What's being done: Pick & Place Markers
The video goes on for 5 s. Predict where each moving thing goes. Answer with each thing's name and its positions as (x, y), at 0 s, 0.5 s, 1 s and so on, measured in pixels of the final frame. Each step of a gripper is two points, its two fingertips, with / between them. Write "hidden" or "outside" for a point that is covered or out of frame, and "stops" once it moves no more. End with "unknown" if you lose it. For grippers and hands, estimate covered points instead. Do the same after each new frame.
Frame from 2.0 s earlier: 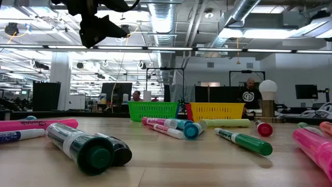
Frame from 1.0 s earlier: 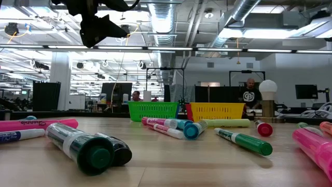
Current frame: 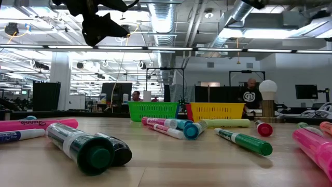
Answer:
white marker with red cap: hidden hidden (212, 39) (208, 74) (207, 99) hidden hidden hidden hidden hidden hidden
robot's left gripper: (127, 34)/(125, 10) (130, 33)/(126, 13) (141, 37)/(140, 21) (148, 40)/(151, 27) (149, 42)/(153, 28) (149, 41)/(153, 27) (149, 40)/(153, 26) (149, 40)/(154, 26) (150, 39)/(154, 24) (149, 29)/(151, 12) (143, 12)/outside
robot's right gripper: outside outside (210, 41)/(210, 41) (209, 81)/(209, 81) (206, 103)/(206, 103) (208, 107)/(209, 107) (211, 110)/(211, 110) (210, 109)/(211, 108) (200, 58)/(201, 60) outside/(221, 5) outside/(240, 7)

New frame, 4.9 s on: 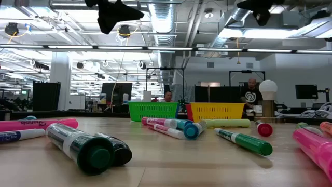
robot's left gripper: (144, 14)/outside (137, 3)/outside (140, 10)/outside (160, 11)/outside (137, 72)/(112, 44) (145, 81)/(117, 68) (143, 103)/(110, 96) (142, 122)/(105, 121) (143, 122)/(104, 122) (133, 132)/(93, 135) (139, 130)/(100, 135)
robot's right gripper: outside/(238, 5) (248, 11)/(245, 20) (248, 15)/(245, 23) (248, 14)/(246, 22) (248, 14)/(246, 23) (248, 15)/(246, 23) (247, 19)/(245, 27) stops

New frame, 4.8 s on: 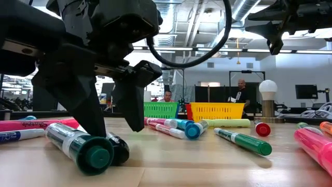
white marker with black cap: (107, 144) (106, 144) (106, 144) (119, 145) (151, 149) (151, 149) (151, 149) (155, 148) (168, 145) (163, 145) (162, 142)
thick dark green marker: (80, 148) (80, 148) (80, 148) (80, 148) hidden (1, 149) (7, 152) (9, 152) (1, 144) (2, 154) (1, 153)
white marker with blue label: (19, 136) (19, 136) (19, 136) (17, 135) (11, 135) (13, 135) stops
robot's left gripper: (137, 131)/(99, 136) (138, 128)/(95, 133) (143, 125)/(100, 130) (135, 134)/(91, 141) (139, 130)/(108, 136) (151, 124)/(121, 132) (156, 118)/(125, 125) (164, 129)/(129, 137) (170, 151)/(137, 158) (154, 153)/(145, 154) (158, 144)/(151, 144)

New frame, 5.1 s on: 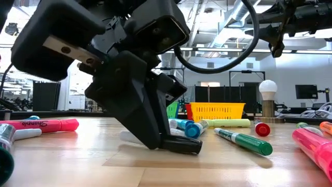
white marker with black cap: (162, 141) (162, 117) (176, 78) (186, 57) hidden hidden hidden hidden hidden hidden (193, 33)
robot's left gripper: (160, 143)/(152, 142) (165, 114)/(160, 112) (179, 78)/(176, 75) (195, 60)/(195, 58) outside outside outside outside outside outside outside
robot's right gripper: (246, 25)/(245, 33) (246, 25)/(245, 33) (246, 25)/(245, 33) (248, 11)/(245, 21) (237, 6)/(235, 16) (208, 2)/(206, 20) outside/(189, 7) outside/(184, 6) outside/(184, 2) outside (185, 13)/(185, 13)

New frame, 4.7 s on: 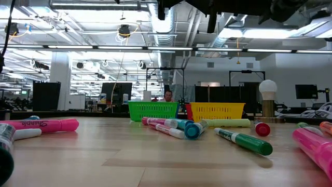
white marker with black cap: hidden (193, 33) (197, 61) (200, 90) (209, 100) hidden hidden hidden hidden hidden hidden
robot's left gripper: outside outside (138, 24)/(140, 10) (132, 38)/(134, 25) (131, 43)/(132, 30) stops
robot's right gripper: outside (189, 36)/(190, 36) (200, 65)/(200, 65) (204, 96)/(204, 96) (213, 104)/(213, 104) (213, 103)/(213, 103) (207, 57)/(207, 59) outside (314, 1)/(305, 8) outside outside

